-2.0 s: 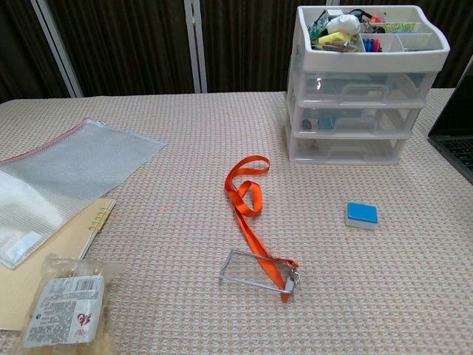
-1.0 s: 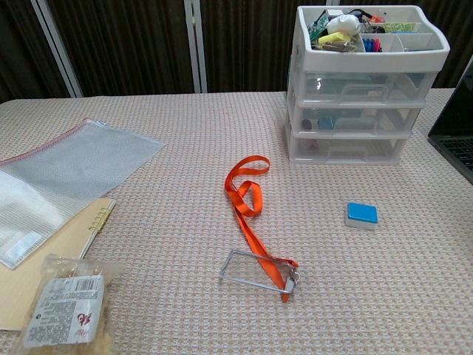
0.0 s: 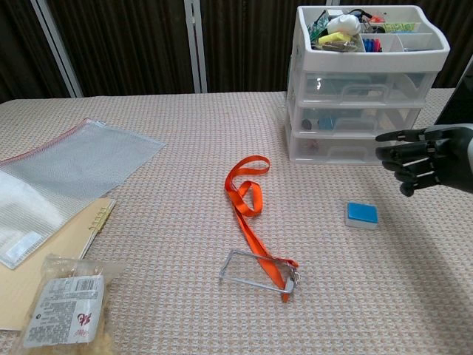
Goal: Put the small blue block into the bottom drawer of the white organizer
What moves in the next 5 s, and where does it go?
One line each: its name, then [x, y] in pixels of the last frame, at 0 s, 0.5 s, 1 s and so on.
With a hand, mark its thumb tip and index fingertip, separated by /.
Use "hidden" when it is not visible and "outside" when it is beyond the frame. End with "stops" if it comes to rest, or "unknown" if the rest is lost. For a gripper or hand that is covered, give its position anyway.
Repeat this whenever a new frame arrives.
robot hand: [378, 152]/[376, 138] [343, 157]/[339, 159] [332, 158]/[328, 160] [338, 150]/[338, 153] [341, 146]/[339, 152] [342, 146]/[336, 153] [336, 154]/[329, 160] [341, 152]/[336, 160] [341, 146]/[335, 154] [340, 141]/[333, 148] [340, 148]/[331, 156]

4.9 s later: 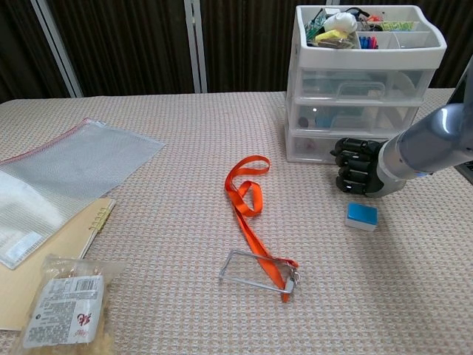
small blue and white block: [361, 217] [361, 222] [366, 229] [366, 229] [366, 229] [366, 229] [366, 228] [365, 223] [361, 217] [362, 173] [369, 156]
translucent drawer with pink item: [345, 146] [349, 157] stops
robot hand: [339, 145]/[331, 152] [342, 163]/[331, 169] [348, 162]/[344, 169] [358, 182]/[359, 169] [377, 222]/[372, 183] [377, 239]/[371, 198] [370, 241]/[365, 204] [371, 234]/[368, 204] [368, 227]/[369, 205] [368, 182]/[372, 162] [378, 161]/[382, 140]

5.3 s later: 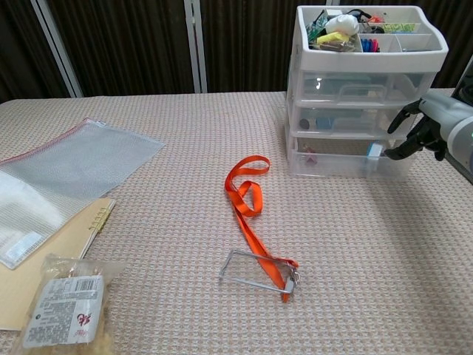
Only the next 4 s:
translucent drawer with pink item: [350, 158] [350, 158] [350, 158] [350, 158] [350, 157] [347, 151] stops
robot hand: [385, 152]/[389, 132] [385, 153]/[389, 134] [367, 190]/[348, 150] [376, 213]/[330, 171] [381, 210]/[330, 179] [398, 200]/[349, 170] [412, 197]/[365, 165] [429, 193]/[386, 148] [446, 189]/[408, 127]

